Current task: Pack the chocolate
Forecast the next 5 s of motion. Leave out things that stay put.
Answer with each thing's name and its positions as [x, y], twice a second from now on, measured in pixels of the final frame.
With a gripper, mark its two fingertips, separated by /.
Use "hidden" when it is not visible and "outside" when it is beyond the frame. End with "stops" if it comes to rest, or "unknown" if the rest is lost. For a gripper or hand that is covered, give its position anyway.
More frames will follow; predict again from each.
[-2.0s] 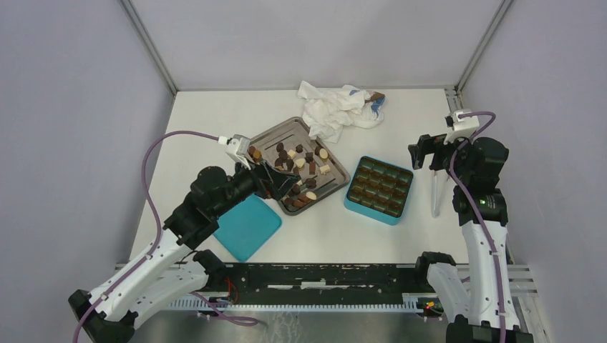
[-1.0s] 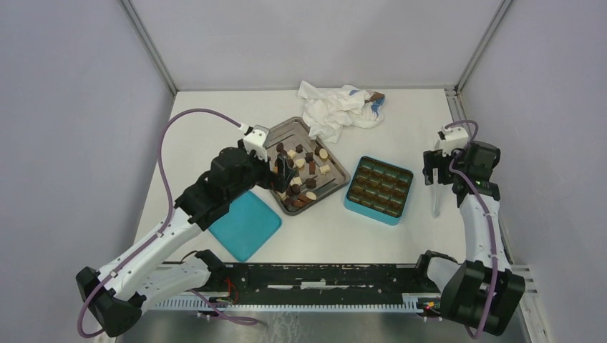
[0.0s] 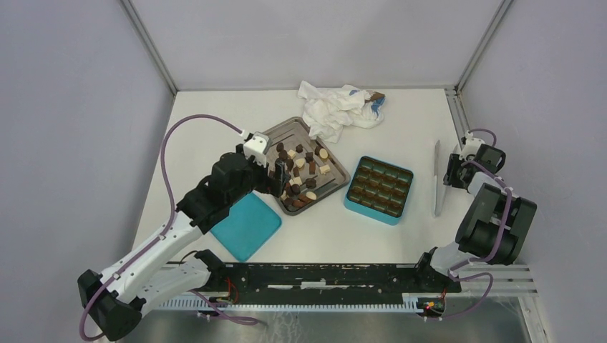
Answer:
metal tongs with white handle: [439, 178] [442, 178] [442, 171] [418, 145] [370, 140] [356, 145] [356, 146] [356, 148] [358, 150] [339, 153] [334, 153]
robot's left gripper: [265, 164]/[289, 176] [274, 166]/[296, 177] [293, 177]/[307, 188] [311, 175]/[320, 195] [329, 163]/[337, 186] [349, 148]/[355, 171] [360, 141]/[366, 158] [371, 152]/[371, 152] [374, 165]/[374, 165] [358, 156]/[358, 156] [338, 161]/[338, 161]
robot's right gripper: [445, 178]/[456, 180] [448, 178]/[451, 179] [458, 173]/[458, 173] [420, 147]/[420, 147] [370, 142]/[370, 142] [355, 148]/[355, 148] [354, 149]/[354, 149] [354, 150]/[354, 150] [356, 151]/[356, 151] [367, 159]/[374, 139] [376, 182]/[384, 153]

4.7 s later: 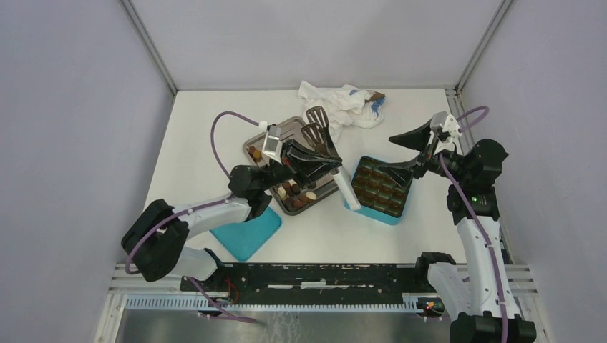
metal tongs with white handle: [329, 154] [338, 152] [346, 152] [350, 154] [350, 152] [322, 166] [330, 162] [337, 160] stops
robot's left gripper: [342, 161]/[342, 161] [346, 158]/[346, 158] [357, 161]/[357, 161] [362, 165]/[362, 165] [363, 162]/[363, 162] [334, 172]/[334, 172] [350, 168]/[350, 168] [350, 164]/[350, 164] stops
robot's right gripper: [377, 165]/[389, 139] [374, 185]/[379, 157] [362, 170]/[366, 152] [355, 160]/[358, 151] [354, 158]/[355, 153] [367, 198]/[370, 165] [347, 212]/[344, 186] [341, 202]/[337, 181] [339, 200]/[336, 185] stops

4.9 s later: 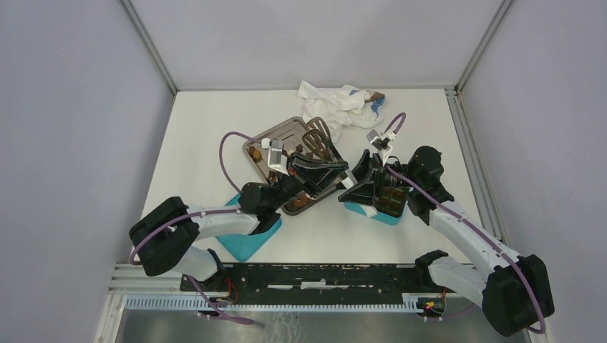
robot's left gripper: [347, 163]/[347, 163] [344, 162]/[344, 162] [343, 161]/[343, 161] [335, 154]/[339, 163] [312, 161]/[319, 170] [284, 183]/[301, 189] [307, 185]/[318, 199] [322, 162]/[327, 174] [332, 157]/[335, 166] [338, 154]/[339, 156] [341, 156]/[341, 156]
robot's right gripper: [338, 198]/[336, 186] [338, 198]/[336, 187] [338, 196]/[336, 187] [339, 194]/[337, 187] [343, 189]/[343, 184] [354, 177]/[357, 170] [346, 185]/[347, 179] [345, 180]/[344, 174] [345, 183]/[344, 177] [345, 186]/[343, 179] [345, 193]/[342, 179]

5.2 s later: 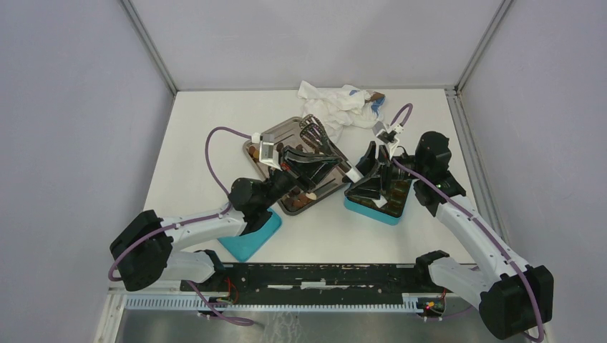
metal tongs with white handle: [341, 159] [340, 161] [346, 155] [353, 149] [344, 153] [342, 158] [341, 159] [341, 160] [342, 159] [341, 160] [345, 155]
robot's left gripper: [341, 156]/[341, 156] [337, 153]/[338, 157] [316, 157]/[321, 168] [289, 180]/[306, 187] [301, 184]/[311, 184] [316, 153]/[324, 145] [321, 162]/[334, 150] [329, 154]/[339, 144] [334, 150]/[337, 146] [334, 150]/[337, 145] [329, 155]/[340, 141]
robot's right gripper: [345, 192]/[342, 179] [344, 188]/[342, 182] [347, 182]/[347, 176] [358, 168]/[361, 162] [351, 168]/[354, 161] [347, 176]/[350, 169] [345, 174]/[348, 167] [346, 177]/[349, 170] [344, 179]/[348, 170] [342, 181]/[346, 171] [346, 173]/[349, 167]

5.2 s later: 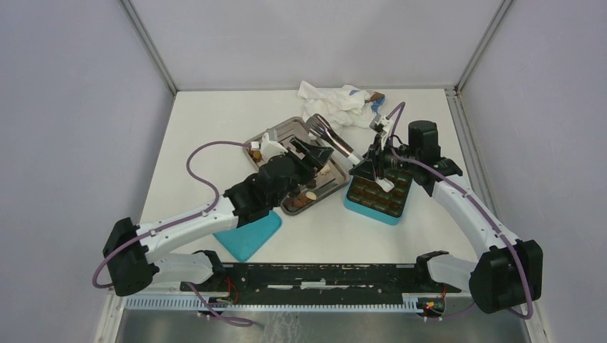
metal tongs with white handle: [347, 153] [352, 158] [353, 148] [353, 139] [353, 132] [353, 132] [353, 132] [353, 134] stops
robot's left gripper: [318, 162]/[331, 149] [292, 189]/[312, 193] [328, 160]/[336, 176] [342, 129]/[349, 144] [351, 118]/[356, 129] [354, 120]/[355, 122] [355, 121]/[356, 123] [353, 120]/[354, 124] [355, 124]/[357, 129] [342, 139]/[346, 146] [302, 155]/[309, 165]
robot's right gripper: [349, 171]/[353, 165] [356, 175]/[359, 169] [352, 152]/[353, 146] [357, 157]/[356, 151] [356, 160]/[355, 154] [356, 162]/[354, 153] [353, 161]/[351, 154] stops

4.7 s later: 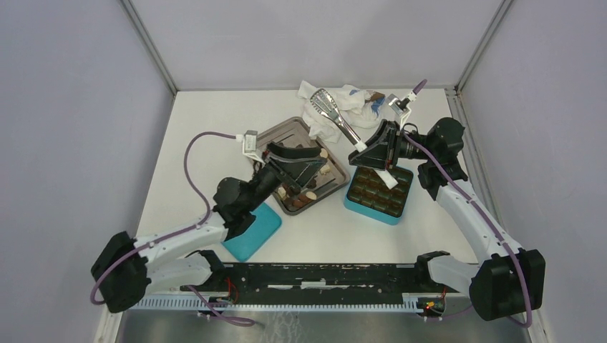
metal tongs with white handle: [351, 135] [350, 136] [350, 136] [349, 135] [347, 152] [346, 165] [346, 170] stops
robot's left gripper: [320, 148]/[326, 158] [303, 160]/[312, 168] [303, 163]/[314, 171] [292, 163]/[309, 169] [265, 171]/[287, 168] [251, 164]/[270, 163] [232, 156]/[259, 158] stops
robot's right gripper: [350, 159]/[349, 155] [349, 160]/[348, 155] [349, 161]/[348, 155] [348, 159]/[348, 153] [352, 167]/[357, 158] [348, 184]/[352, 174] [355, 177]/[359, 167] [356, 182]/[360, 173] stops

